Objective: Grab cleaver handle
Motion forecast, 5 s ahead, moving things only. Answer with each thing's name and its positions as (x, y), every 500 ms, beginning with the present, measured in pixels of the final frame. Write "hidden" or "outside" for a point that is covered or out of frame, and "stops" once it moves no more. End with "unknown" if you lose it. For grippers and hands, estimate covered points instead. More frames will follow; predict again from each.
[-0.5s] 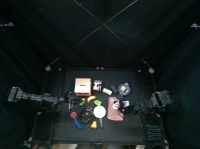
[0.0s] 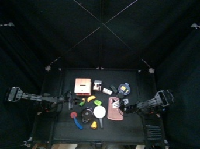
robot's left gripper: (81, 100) (81, 96) (82, 92) (85, 89) (86, 87) (86, 84) (83, 82) (83, 85) (86, 86) stops
robot's right gripper: (117, 100) (113, 95) (111, 92) (112, 93) (113, 94) stops

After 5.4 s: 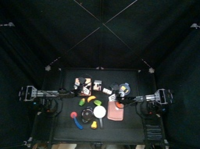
robot's left gripper: (87, 85) (91, 85) (93, 85) (94, 85) (94, 85) (94, 85) (94, 85) (94, 85) (92, 84) stops

